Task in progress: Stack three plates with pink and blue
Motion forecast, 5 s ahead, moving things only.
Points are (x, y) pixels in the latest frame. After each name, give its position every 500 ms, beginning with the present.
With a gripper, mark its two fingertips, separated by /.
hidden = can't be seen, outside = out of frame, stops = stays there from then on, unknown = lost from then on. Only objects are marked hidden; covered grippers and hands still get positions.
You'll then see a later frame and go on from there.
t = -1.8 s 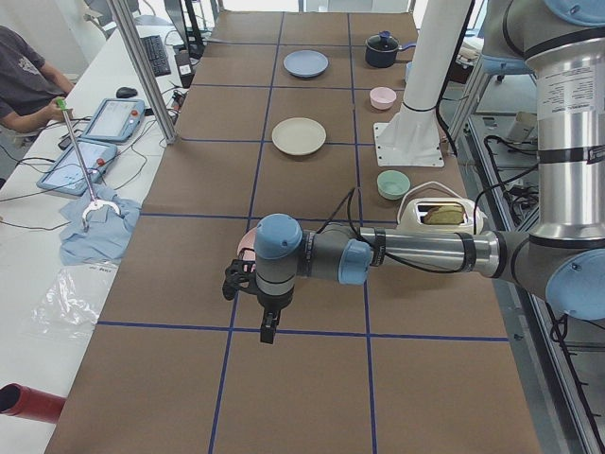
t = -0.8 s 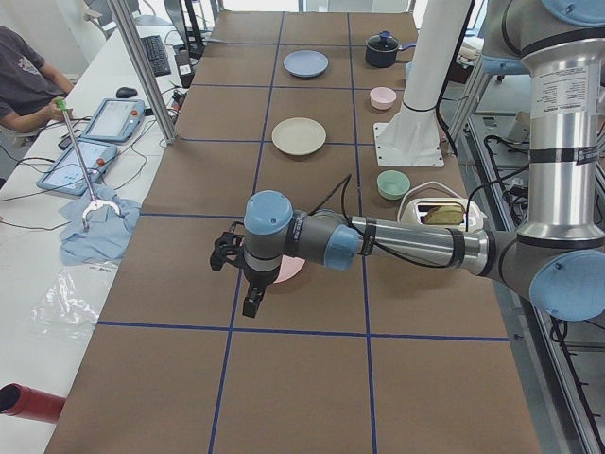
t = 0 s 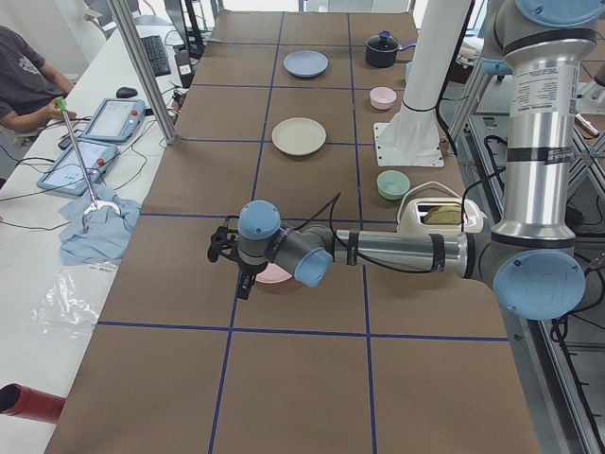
pink plate: (271, 255) (271, 255) (271, 255) (272, 255) (275, 252) (278, 249) (283, 245) (285, 229) (284, 209) (277, 186) (271, 162)
robot's left gripper: (245, 292)/(256, 263) (276, 283)/(277, 256) (278, 285)/(278, 262) (280, 287)/(281, 268) (281, 285)/(281, 274) (281, 280)/(282, 275) (280, 273)/(281, 270) (282, 264)/(282, 262) (278, 240)/(278, 238) (267, 204)/(266, 203) (270, 183)/(269, 181)
robot's right gripper: (308, 5)/(309, 0) (308, 8)/(309, 3) (308, 11)/(309, 6) (310, 18)/(310, 13) (311, 22)/(311, 17) (310, 25)/(309, 19) (309, 26)/(308, 20) (307, 26)/(305, 19) (303, 26)/(302, 19) (297, 34)/(297, 27) (300, 50)/(300, 45)

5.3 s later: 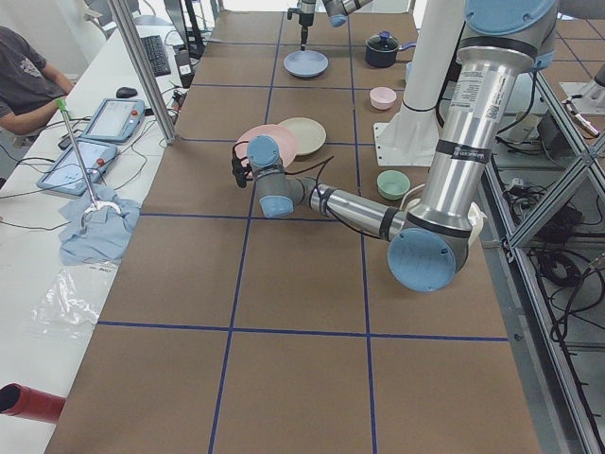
pink plate: (267, 148) (267, 148) (268, 148) (279, 141) (291, 133) (299, 129) (299, 132) stops
blue plate: (305, 63) (307, 65) (309, 66) (304, 64) (297, 61) (292, 59) (288, 61) (288, 74) (292, 99) (296, 124) (297, 128)
robot's left gripper: (272, 177)/(272, 175) (273, 175)/(272, 173) (274, 176)/(274, 174) (279, 168)/(279, 167) (300, 150)/(299, 148) (306, 146)/(306, 144) (303, 153)/(299, 141) (285, 163)/(282, 141) (272, 186)/(275, 163) (264, 202)/(269, 179) (264, 204)/(270, 181)
robot's right gripper: (304, 55)/(304, 49) (307, 60)/(307, 55) (309, 60)/(309, 60) (307, 58)/(307, 58) (301, 55)/(301, 55) (298, 53)/(298, 53) (295, 52)/(295, 52) (289, 70)/(289, 70) (291, 99)/(292, 99) (299, 112)/(299, 112) (300, 113)/(301, 112)

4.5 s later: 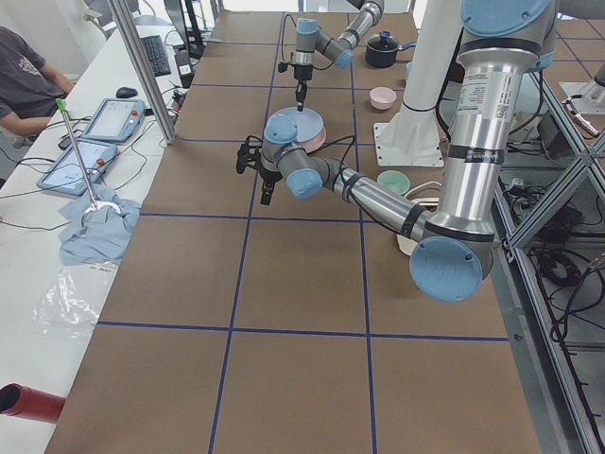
robot's left gripper: (264, 202)/(269, 179) (264, 204)/(270, 181) (257, 207)/(264, 184) (229, 239)/(245, 218) (209, 299)/(232, 276) (221, 330)/(242, 304) (238, 329)/(256, 300) (250, 327)/(265, 296) stops
robot's right gripper: (299, 112)/(299, 112) (300, 113)/(301, 112) (291, 99)/(295, 93) (288, 67)/(288, 58) (294, 37)/(292, 28) (298, 25)/(299, 17) (303, 18)/(305, 11) (308, 13)/(310, 7) (312, 11)/(313, 4) stops

